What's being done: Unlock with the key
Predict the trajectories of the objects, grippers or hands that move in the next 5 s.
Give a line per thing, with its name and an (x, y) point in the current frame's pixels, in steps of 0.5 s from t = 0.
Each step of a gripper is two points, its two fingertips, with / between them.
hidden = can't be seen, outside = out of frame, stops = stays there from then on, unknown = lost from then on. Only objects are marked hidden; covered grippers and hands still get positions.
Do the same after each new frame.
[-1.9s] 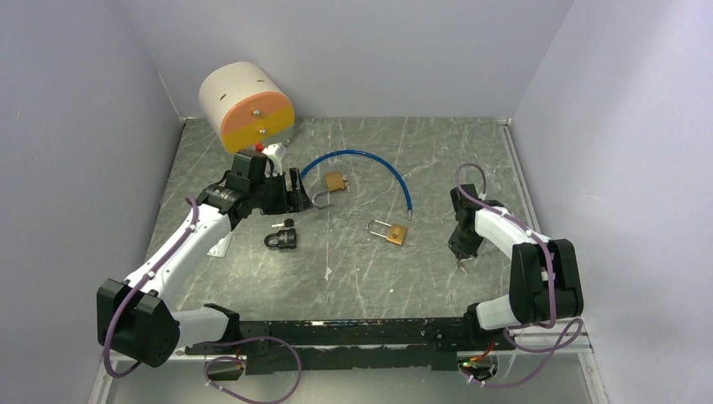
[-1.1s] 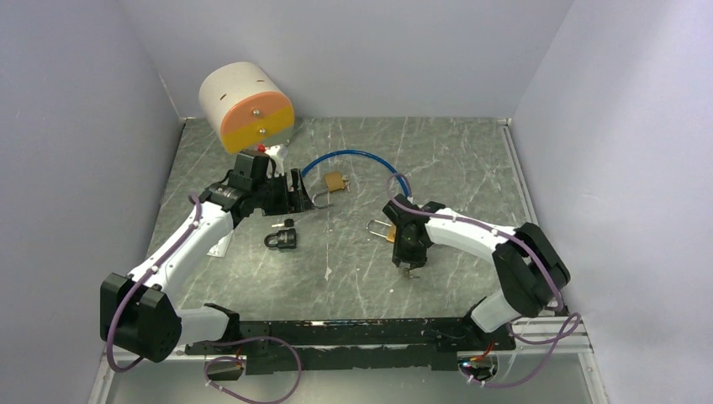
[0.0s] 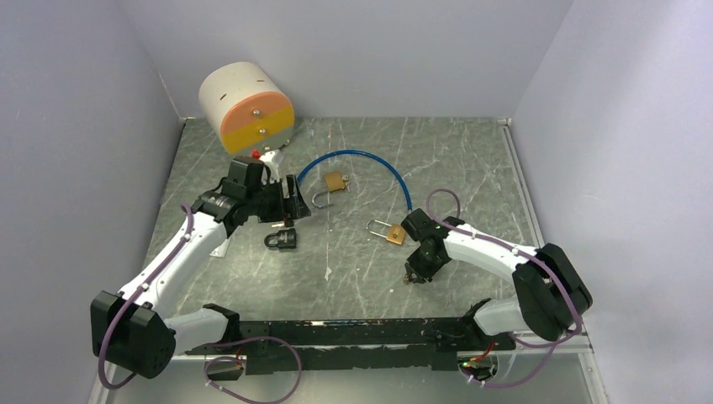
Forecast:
small silver keys on a ring: (409, 279) (393, 264) (377, 248) (348, 229) (332, 214) (330, 209) (330, 193) (320, 168) (318, 169) (314, 175) (310, 181)
robot's left gripper: (287, 215)/(309, 212) (286, 220)/(308, 216) (302, 232)/(319, 220) (322, 234)/(327, 205) (337, 227)/(337, 204) (341, 211)/(341, 211) (333, 183)/(333, 183) (328, 146)/(328, 146) (329, 154)/(329, 154) (327, 152)/(327, 152) (313, 166)/(328, 150)
robot's right gripper: (411, 276)/(416, 280) (410, 272)/(410, 273) (381, 243)/(381, 243) (350, 219)/(350, 219) (332, 209)/(332, 209) (332, 208)/(332, 208) (332, 191)/(344, 191) (322, 175)/(333, 168) (314, 173)/(321, 166) (313, 173)/(313, 173) (312, 174)/(312, 174)

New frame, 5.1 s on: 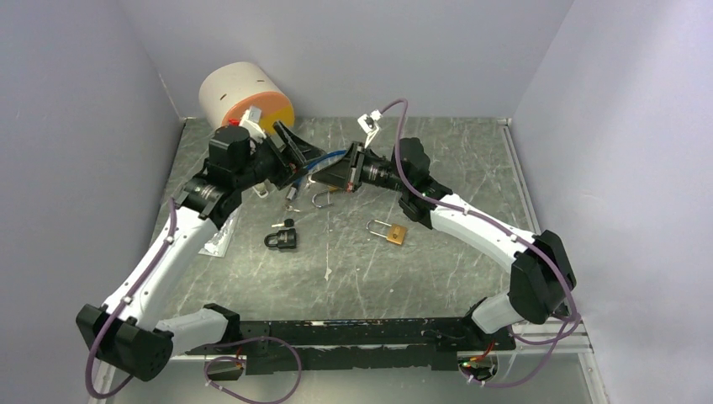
small silver keys on a ring: (310, 182) (319, 162) (322, 162) (324, 167) (319, 173) (312, 192) (309, 203) (312, 203) (317, 207) (341, 213) (375, 206)
robot's left gripper: (307, 169)/(324, 152) (301, 185)/(316, 173) (317, 169)/(323, 162) (322, 166)/(322, 166) (315, 169)/(315, 169) (310, 186)/(310, 186) (308, 194)/(308, 194) (306, 195)/(306, 194) (283, 196)/(296, 170) (267, 191)/(285, 175) (297, 205)/(316, 192)
robot's right gripper: (313, 176)/(313, 176) (325, 155)/(325, 155) (325, 159)/(325, 159) (325, 163)/(325, 163) (346, 165)/(352, 166) (317, 190)/(324, 175) (311, 197)/(315, 184) (307, 195)/(308, 193) (315, 201)/(315, 199) (339, 204)/(339, 202) (366, 186)/(366, 186)

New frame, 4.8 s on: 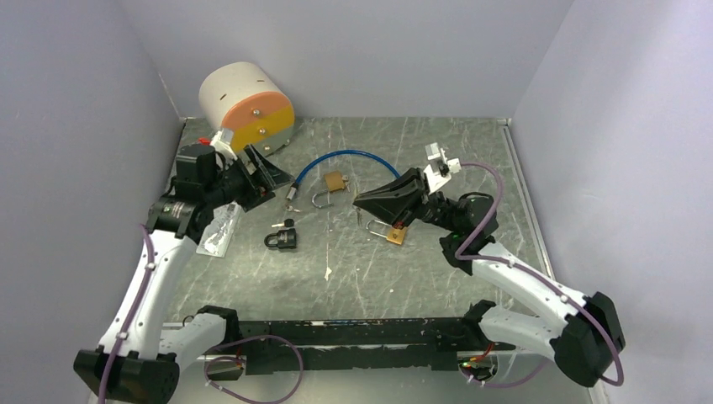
small silver keys on a ring: (358, 212) (403, 197) (411, 220) (413, 228) (411, 230) (409, 231) (406, 231) (403, 231) (403, 234) (395, 240) (385, 242)
brass padlock with long shackle: (389, 232) (389, 232) (389, 232) (390, 232) (377, 234) (359, 229) (348, 223) (347, 223) (347, 224) (348, 225) (352, 227)
robot's left gripper: (275, 193)/(293, 177) (337, 222)/(356, 212) (356, 228)/(373, 224) (364, 225)/(371, 224) (363, 223)/(363, 223) (328, 210)/(332, 212) (322, 211)/(344, 208) (333, 226)/(358, 214) (339, 231)/(357, 220) (341, 232)/(359, 226) (344, 232)/(361, 230)
robot's right gripper: (354, 198)/(354, 197) (404, 184)/(404, 184) (419, 216)/(420, 216) (417, 221)/(418, 221) (417, 224)/(417, 224) (415, 224)/(416, 224) (409, 222)/(410, 223) (408, 225)/(409, 225) (407, 229)/(408, 229) (398, 237)/(398, 238) (388, 239)/(388, 239)

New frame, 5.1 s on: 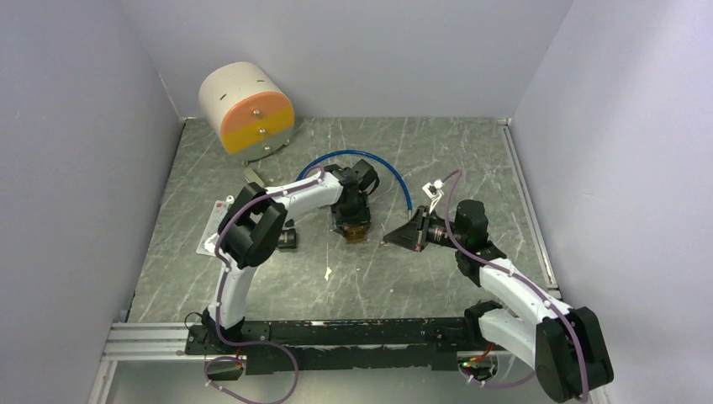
small silver keys on a ring: (383, 242) (373, 239) (362, 236) (357, 234) (355, 234) (353, 233) (353, 233) (349, 230) (347, 224) (343, 212) (343, 202)
brass padlock with long shackle: (353, 228) (349, 220) (344, 212) (342, 208) (342, 208) (342, 208) (342, 208) (341, 209) (342, 207) (338, 197) (339, 187)
robot's left gripper: (347, 234)/(364, 232) (345, 220)/(362, 215) (341, 216)/(356, 207) (341, 218)/(356, 208) (341, 217)/(356, 207) (340, 216)/(355, 206) (339, 217)/(354, 207) (339, 218)/(354, 208) (340, 217)/(354, 206) (336, 209)/(350, 197) (337, 189)/(348, 176)
robot's right gripper: (384, 237)/(385, 236) (377, 230)/(378, 230) (360, 235)/(360, 235) (355, 231)/(355, 231) (352, 234)/(353, 234) (352, 229)/(353, 229) (354, 228)/(355, 229) (351, 227)/(351, 228) (349, 221)/(350, 221) (343, 211)/(344, 212) (344, 195)/(344, 196)

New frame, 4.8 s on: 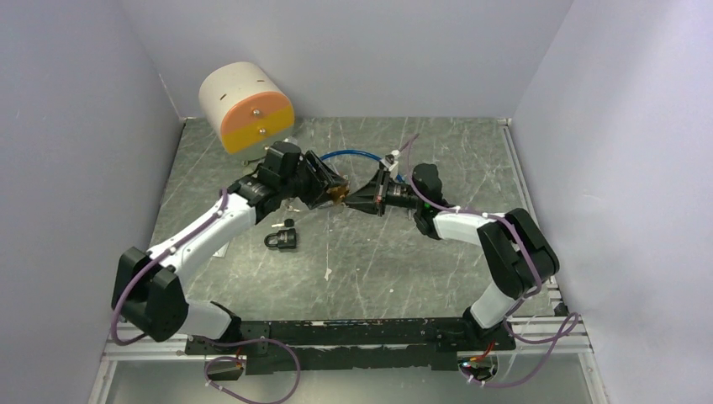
small silver keys on a ring: (342, 204) (345, 198) (340, 210) (348, 210) (351, 212) (347, 220) (370, 254) (384, 249) (392, 247) (400, 246) (405, 244)
brass padlock with long shackle: (336, 190) (343, 180) (345, 184) (361, 179) (368, 180) (362, 195) (382, 232) (399, 230) (407, 229) (416, 228) (421, 228)
robot's left gripper: (334, 195)/(346, 182) (340, 184)/(350, 172) (332, 193)/(345, 190) (359, 183)/(364, 184) (364, 186)/(367, 187) (350, 199)/(360, 199) (334, 216)/(334, 216) (333, 217)/(335, 217) (329, 220)/(338, 219) (322, 223)/(336, 220) (299, 229)/(322, 223)
robot's right gripper: (343, 200)/(343, 201) (346, 189)/(345, 193) (368, 185)/(376, 187) (366, 173)/(371, 169) (370, 160)/(374, 156) (381, 180)/(381, 180) (393, 220)/(394, 220) (410, 214)/(411, 214) (436, 223)/(437, 224) (442, 221)/(443, 221) (444, 213)/(446, 215)

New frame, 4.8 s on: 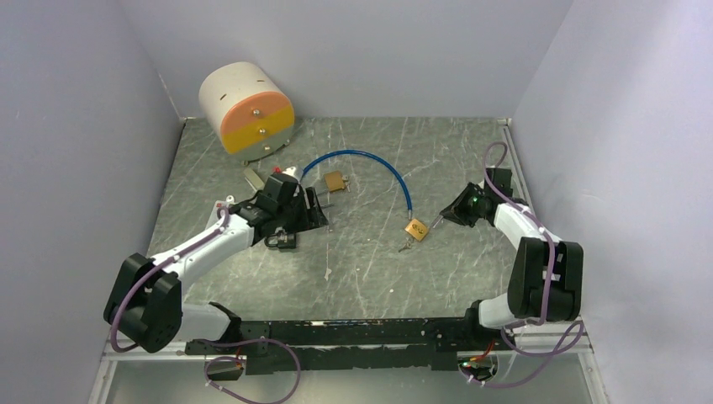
black-headed key: hidden hidden hidden (284, 223) (286, 222) (287, 223) (303, 230) (337, 247) stops
robot's left gripper: (307, 226)/(326, 222) (285, 230)/(311, 221) (259, 231)/(286, 220) (275, 228)/(292, 222) (280, 217)/(295, 212) (283, 221)/(293, 217) (298, 226)/(300, 225) (333, 246)/(344, 241) (302, 249)/(317, 239) (274, 255)/(289, 241) (274, 261)/(289, 246)
robot's right gripper: (443, 213)/(444, 215) (449, 213)/(457, 219) (439, 210)/(452, 218) (391, 226)/(402, 230) (385, 229)/(395, 232) (382, 229)/(393, 232) (379, 231)/(389, 234) (368, 242)/(378, 244) (344, 245)/(355, 245) (332, 248)/(345, 246) (338, 250)/(345, 248)

